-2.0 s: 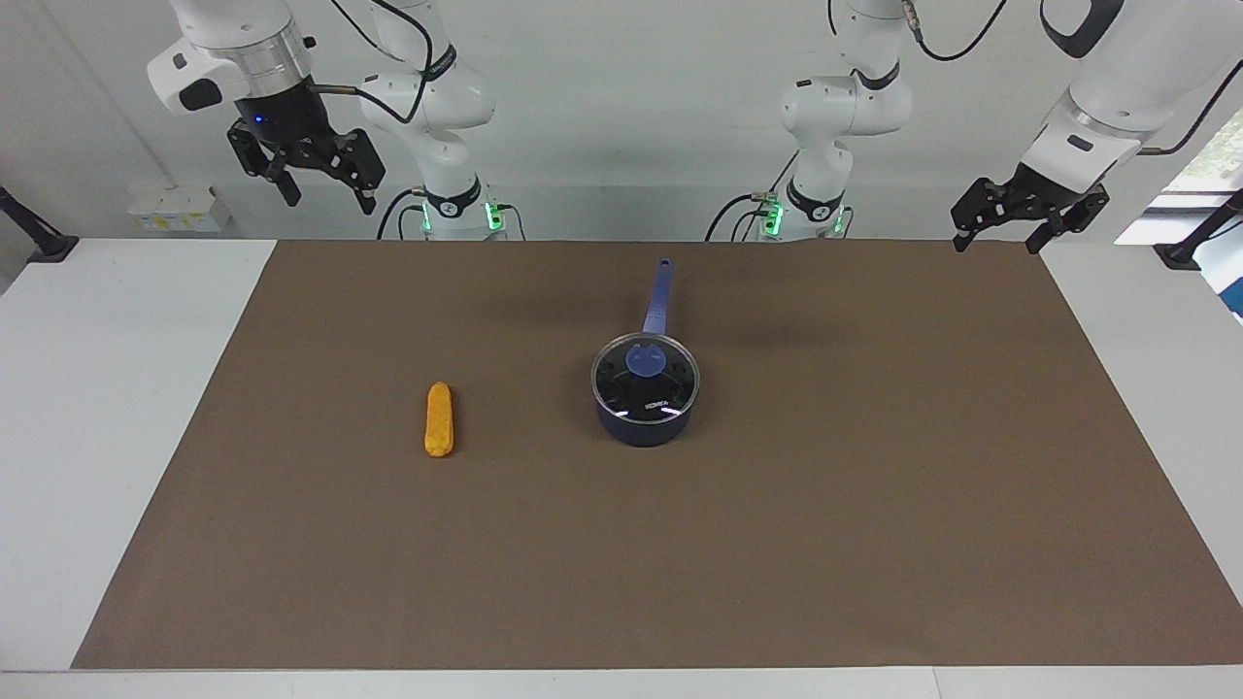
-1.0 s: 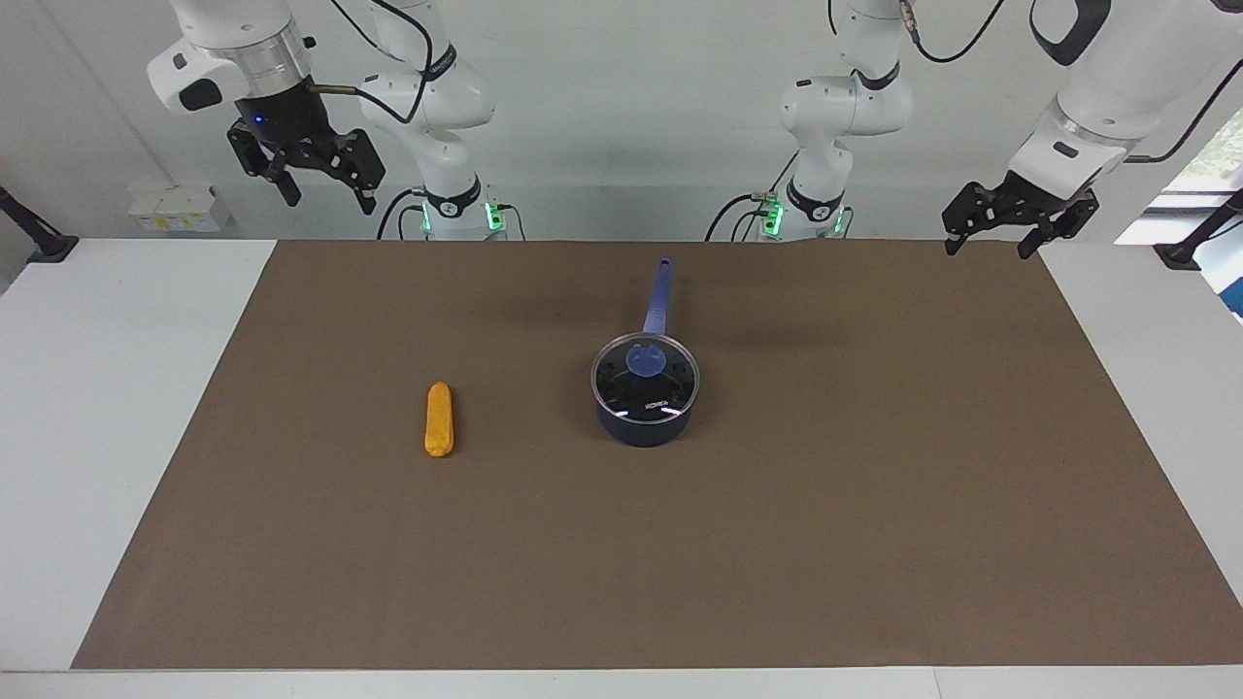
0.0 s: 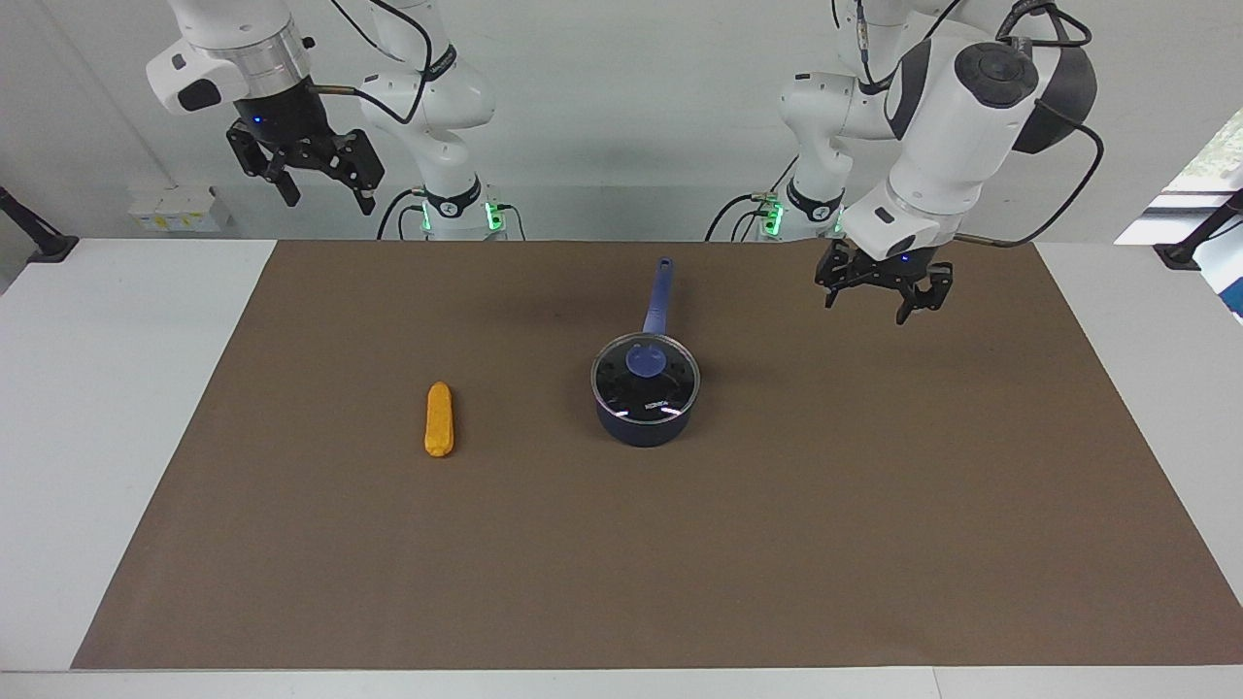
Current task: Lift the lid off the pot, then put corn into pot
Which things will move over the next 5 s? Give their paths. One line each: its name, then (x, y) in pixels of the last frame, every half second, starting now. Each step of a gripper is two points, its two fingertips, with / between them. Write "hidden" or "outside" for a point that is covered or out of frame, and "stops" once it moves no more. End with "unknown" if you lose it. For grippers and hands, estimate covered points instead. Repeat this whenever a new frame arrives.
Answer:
glass lid with blue knob: (645, 377) (645, 377) (645, 377) (645, 377) (645, 377) (645, 377) (645, 377) (645, 376) (647, 373) (658, 368) (809, 379)
yellow corn cob: (439, 419) (439, 419) (439, 419) (439, 419) (439, 419) (439, 419) (439, 419) (439, 421) (441, 424) (439, 427) (501, 409)
left gripper: (293, 204)/(367, 214) (288, 210)/(363, 219) (291, 248)/(365, 258) (308, 294)/(377, 304) (367, 402)/(429, 406) (390, 427)/(452, 423) (406, 431)/(464, 426) (419, 434)/(467, 427) (424, 433)/(458, 427) (424, 433)/(456, 429) (487, 410)/(520, 412)
right gripper: (827, 307)/(901, 322) (787, 322)/(857, 342) (733, 334)/(801, 351) (673, 340)/(739, 353) (611, 356)/(678, 362) (615, 365)/(682, 370) (617, 366)/(681, 370) (621, 363)/(678, 367) (626, 358)/(673, 360) (637, 349)/(683, 351) (789, 363)/(840, 368)

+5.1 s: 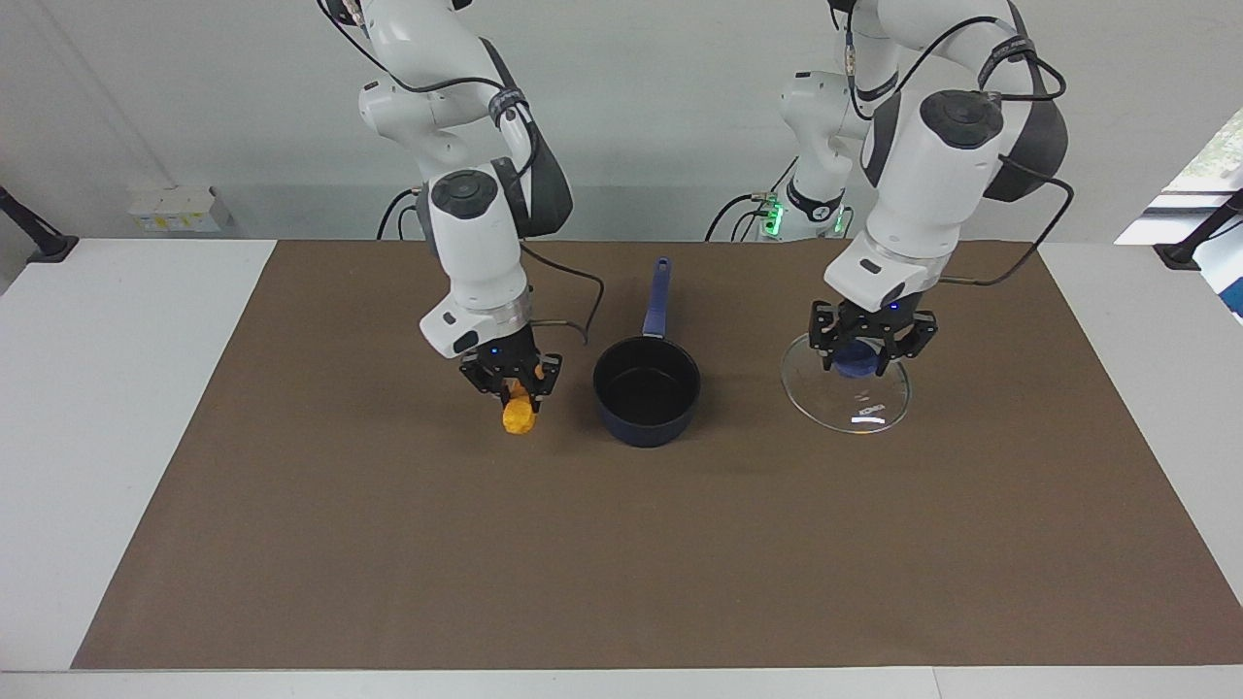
glass lid with blue knob: (847, 382) (882, 379) (966, 340) (948, 349) (931, 371) stops
yellow corn cob: (517, 404) (544, 396) (630, 394) (635, 394) (655, 401) stops
left gripper: (503, 404)/(536, 408) (530, 394)/(561, 400) (615, 386)/(648, 390) (619, 386)/(653, 390) (628, 398)/(666, 397) (616, 394)/(671, 398) (532, 359)/(592, 371) (396, 326)/(458, 338) (333, 314)/(397, 324) (274, 277)/(346, 288) (278, 262)/(353, 270)
right gripper: (827, 367)/(880, 373) (862, 365)/(916, 371) (954, 327)/(1005, 336) (936, 338)/(983, 345) (920, 359)/(969, 367) (934, 363)/(995, 371) (956, 331)/(1026, 336) (967, 280)/(1041, 282) (964, 270)/(1038, 270) stops

